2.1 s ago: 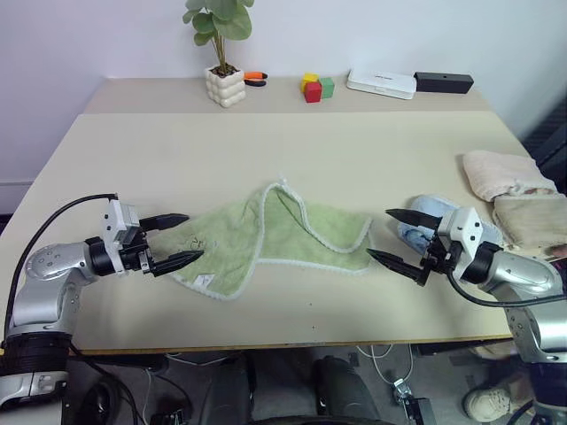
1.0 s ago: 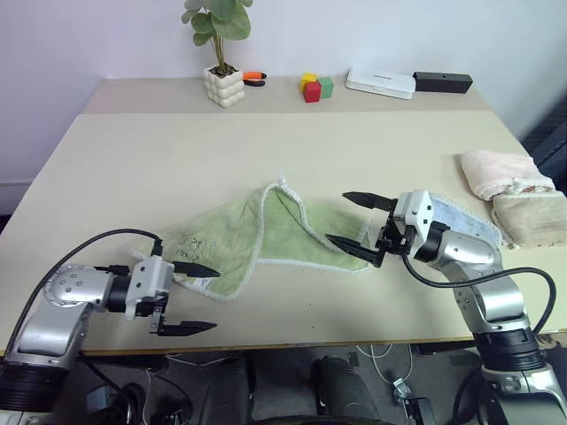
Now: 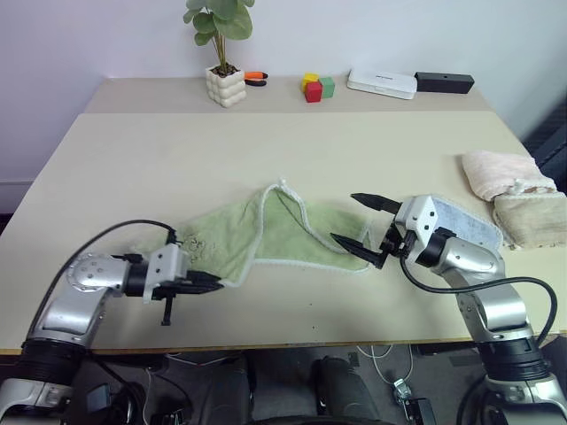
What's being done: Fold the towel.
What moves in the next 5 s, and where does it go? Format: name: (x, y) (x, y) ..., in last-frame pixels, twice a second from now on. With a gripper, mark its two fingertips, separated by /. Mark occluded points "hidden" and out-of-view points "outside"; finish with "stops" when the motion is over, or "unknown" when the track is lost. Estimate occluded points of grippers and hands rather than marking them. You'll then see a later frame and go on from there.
green towel: (261, 236) (263, 233) (264, 232) (263, 229) (256, 215) (239, 155) (241, 177) (249, 221) (247, 239) stops
left gripper: (221, 280)/(224, 286) (208, 255)/(212, 262) (201, 244)/(206, 250) (196, 227)/(201, 233) (183, 161)/(189, 165) (142, 91)/(148, 95) (130, 148)/(137, 153) (125, 211)/(133, 216) (114, 222)/(122, 226) (124, 210)/(132, 214) (134, 203)/(141, 206)
right gripper: (351, 195)/(330, 233) (352, 210)/(339, 242) (345, 223)/(341, 247) (341, 223)/(341, 229) (342, 164)/(342, 169) (353, 127)/(350, 132) (361, 174)/(358, 180) (372, 225)/(367, 233) (382, 245)/(374, 252) (375, 234)/(368, 239) (368, 225)/(363, 230)

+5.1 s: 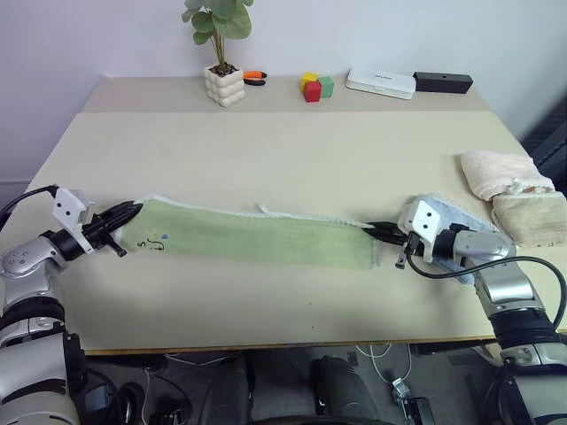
left gripper: (136, 201)/(143, 205) (136, 205)/(145, 209) (108, 197)/(135, 207) (162, 179)/(168, 179) (196, 201)/(200, 202) (166, 199)/(175, 203) (176, 189)/(196, 209) (193, 197)/(205, 231) stops
right gripper: (367, 223)/(361, 228) (367, 221)/(360, 228) (378, 197)/(359, 228) (340, 180)/(336, 183) (338, 211)/(333, 213) (358, 212)/(346, 216) (372, 234)/(353, 239) (377, 274)/(362, 272) (372, 262)/(361, 261) (367, 251)/(359, 251) (364, 240)/(358, 241)

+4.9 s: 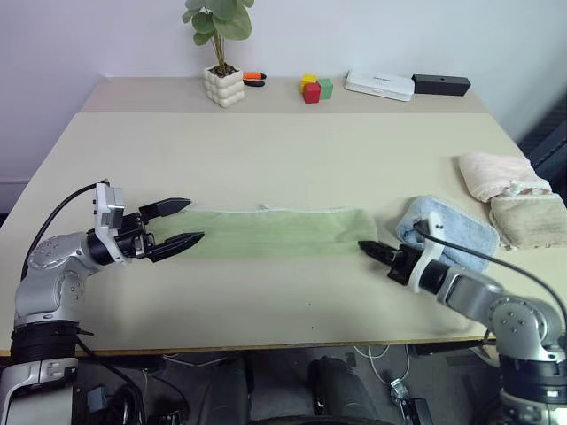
green towel: (251, 232) (251, 231) (234, 231) (226, 230) (223, 231) (219, 232) stops
left gripper: (191, 201)/(204, 234) (190, 199)/(203, 232) (186, 201)/(201, 234) (177, 205)/(193, 239) (176, 203)/(192, 237) (174, 202)/(191, 235) (193, 192)/(211, 223) (220, 189)/(238, 219) (213, 192)/(232, 222) stops
right gripper: (363, 242)/(358, 243) (357, 231)/(350, 233) (312, 219)/(304, 222) (274, 227)/(266, 231) (267, 225)/(256, 243) (260, 224)/(247, 255) (267, 214)/(259, 234) (268, 211)/(264, 215) (262, 226)/(257, 233) (264, 218)/(248, 245) (269, 210)/(247, 242)

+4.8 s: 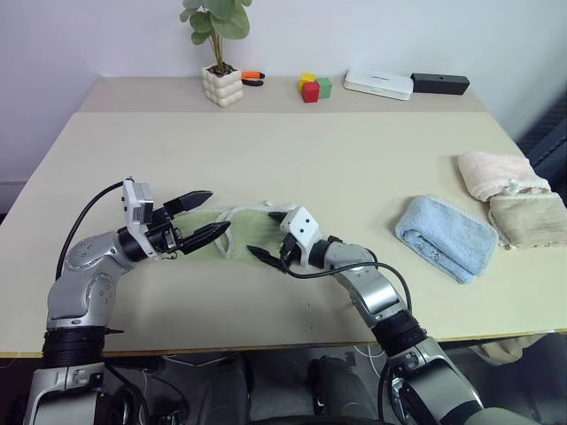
green towel: (218, 233) (218, 233) (218, 233) (220, 233) (222, 233) (223, 231) (255, 223) (268, 227) (274, 229) stops
left gripper: (213, 193)/(230, 222) (211, 195)/(229, 221) (165, 209)/(170, 205) (137, 269)/(140, 247) (144, 254)/(145, 238) (154, 242)/(156, 235) (222, 210)/(227, 205) (281, 233)/(287, 236) (296, 237)/(310, 253) (280, 208)/(296, 223) (254, 186)/(260, 188)
right gripper: (268, 213)/(246, 246) (270, 205)/(247, 235) (287, 187)/(271, 225) (302, 206)/(297, 254) (302, 205)/(294, 251) (318, 209)/(309, 252) (368, 213)/(358, 255) (374, 214)/(361, 254) (376, 212)/(361, 252) (362, 177)/(342, 211) (308, 177)/(300, 185)

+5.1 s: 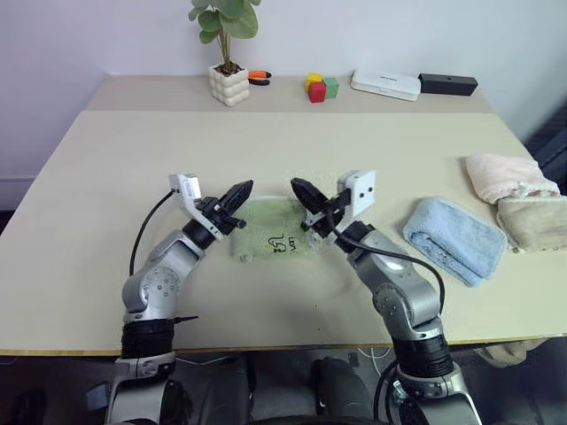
green towel: (275, 229) (275, 229) (272, 229) (271, 229) (270, 229) (270, 229) (289, 228) (221, 192) (147, 186) (107, 203) (106, 204)
left gripper: (248, 182)/(252, 181) (263, 205)/(267, 205) (257, 201)/(261, 201) (236, 178)/(257, 177) (210, 213)/(214, 209) (237, 242)/(245, 236) (260, 236)/(265, 233) (197, 205)/(201, 201) (134, 205)/(136, 201) (110, 226)/(112, 218) (139, 211)/(150, 205)
right gripper: (295, 179)/(291, 182) (292, 215)/(288, 218) (317, 212)/(313, 215) (336, 180)/(315, 189) (332, 172)/(308, 198) (324, 177)/(300, 205) (326, 177)/(300, 205) (341, 185)/(319, 217) (339, 198)/(323, 234) (336, 201)/(322, 238) (344, 201)/(330, 238)

